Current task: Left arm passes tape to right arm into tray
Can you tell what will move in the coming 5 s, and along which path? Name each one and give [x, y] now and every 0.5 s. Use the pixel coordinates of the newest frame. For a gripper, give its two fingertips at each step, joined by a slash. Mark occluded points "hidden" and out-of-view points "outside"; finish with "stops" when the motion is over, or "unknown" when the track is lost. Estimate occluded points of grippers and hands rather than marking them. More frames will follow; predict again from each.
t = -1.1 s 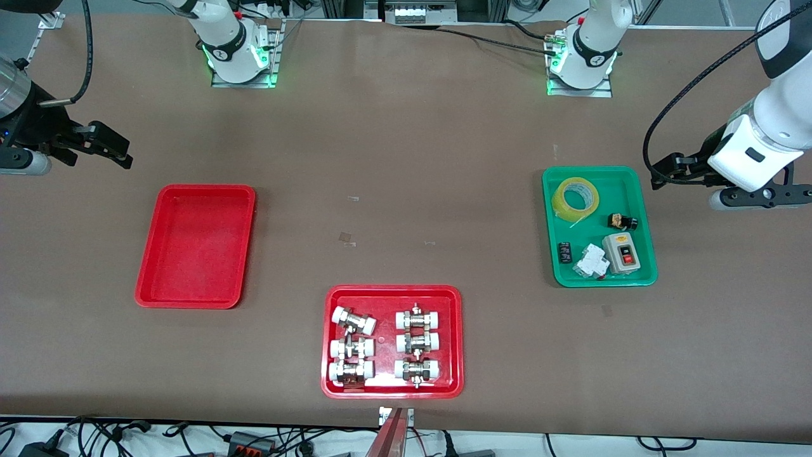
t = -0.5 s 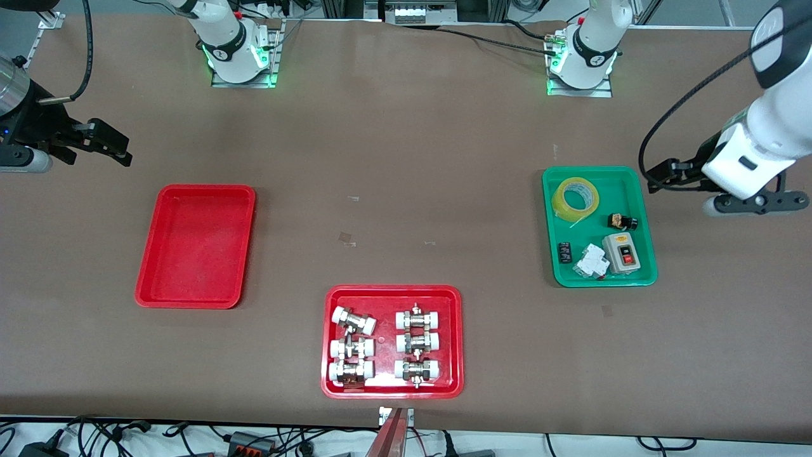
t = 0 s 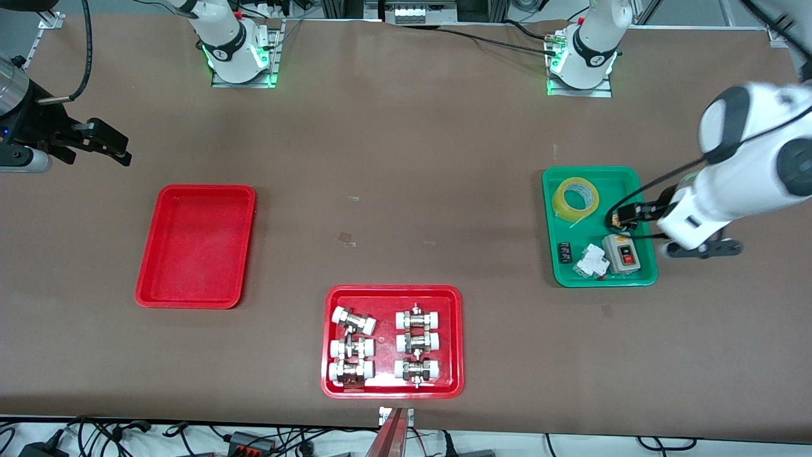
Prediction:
yellow tape roll: [575, 199] [575, 199] [575, 199] [576, 198] [577, 196] [578, 195] [540, 210] [493, 228] [445, 242] [400, 243] [372, 250]
robot's left gripper: [619, 219]/[661, 217] [592, 206]/[627, 204] [584, 195]/[617, 193] [576, 197]/[608, 196] [579, 197]/[599, 196] [590, 193]/[597, 192] [601, 190]/[609, 189] [528, 228]/[536, 227] [455, 232]/[462, 228] [410, 234]/[416, 229] [373, 234]/[376, 227]
robot's right gripper: [75, 158]/[126, 161] [76, 158]/[127, 161] [76, 159]/[127, 161] [76, 159]/[127, 161] [77, 159]/[127, 161] [77, 159]/[127, 161] [77, 159]/[127, 161] [80, 162]/[129, 165] [123, 161]/[163, 157] [189, 189]/[211, 182] [270, 232]/[289, 226]

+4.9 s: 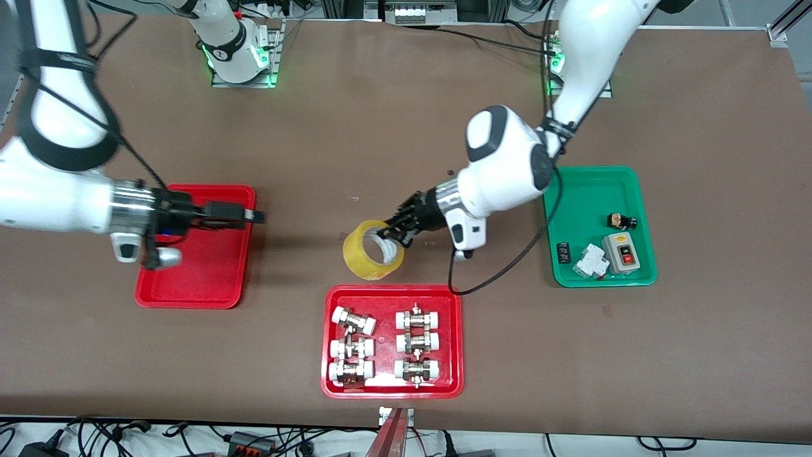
yellow tape roll: [373, 250] [368, 251] [362, 251] [361, 253] [336, 253] [275, 249] [235, 244] [211, 238] [200, 239] stops
robot's left gripper: [378, 235]/[381, 228] [372, 235]/[375, 228] [366, 235]/[369, 228] [364, 238]/[367, 231] [379, 261]/[389, 240] [486, 286]/[505, 254] [616, 230]/[657, 216] [595, 196]/[645, 197] [612, 210]/[656, 206] [607, 191]/[653, 190] [620, 198]/[666, 198]
robot's right gripper: [251, 226]/[269, 220] [311, 240]/[334, 233] [340, 246]/[365, 240] [346, 251]/[360, 246] [345, 252]/[360, 247] [278, 256]/[289, 252] [198, 231]/[204, 226] [195, 227]/[201, 219] [181, 248]/[198, 228] [140, 255]/[168, 232] [111, 206]/[155, 194]

